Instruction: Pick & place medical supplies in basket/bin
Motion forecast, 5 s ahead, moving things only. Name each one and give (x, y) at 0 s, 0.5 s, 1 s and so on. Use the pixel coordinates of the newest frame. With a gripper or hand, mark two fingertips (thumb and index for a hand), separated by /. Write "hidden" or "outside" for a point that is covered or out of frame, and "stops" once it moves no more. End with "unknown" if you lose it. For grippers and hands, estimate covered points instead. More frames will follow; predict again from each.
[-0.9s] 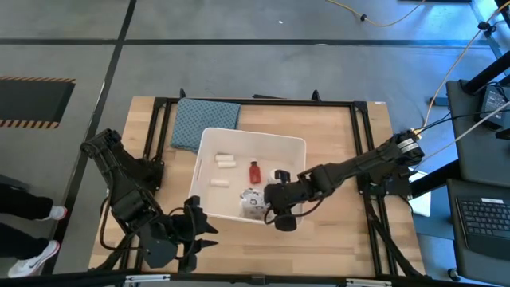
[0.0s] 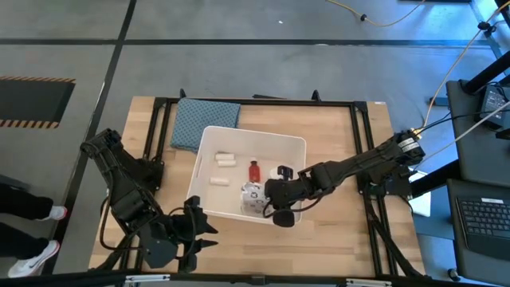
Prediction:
white patterned pouch: (254, 199) (256, 187) (249, 196) (246, 200) (250, 203) (257, 206) stops
robot's left gripper: (218, 233)/(218, 242) (218, 233)/(218, 242) (218, 233)/(218, 242) (218, 233)/(218, 242) (217, 232)/(217, 241) (217, 233)/(216, 242) (215, 221)/(216, 230) (203, 177)/(204, 186) (219, 153)/(219, 162) (198, 135)/(198, 143) (181, 141)/(180, 147)
robot's right gripper: (269, 202)/(270, 194) (270, 193)/(271, 185) (261, 201)/(261, 194) (259, 206)/(259, 198) (260, 209)/(259, 199) (262, 208)/(262, 197) (261, 197)/(261, 185) (300, 201)/(299, 187) (329, 181)/(327, 168) (342, 169)/(339, 158) (340, 171)/(336, 161)

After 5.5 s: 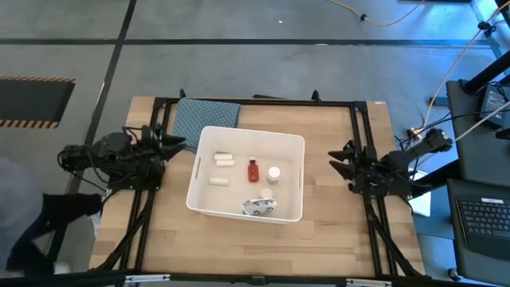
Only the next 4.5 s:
human hand: outside outside outside outside outside outside outside outside (497, 260)/(477, 254) (485, 251)/(465, 246)
robot's left gripper: (187, 139)/(187, 145) (197, 145)/(198, 149) (202, 149)/(202, 152) stops
robot's right gripper: (330, 162)/(329, 154) (333, 158)/(332, 149) (331, 160)/(330, 151) (327, 164)/(326, 155) (322, 157)/(324, 148) stops

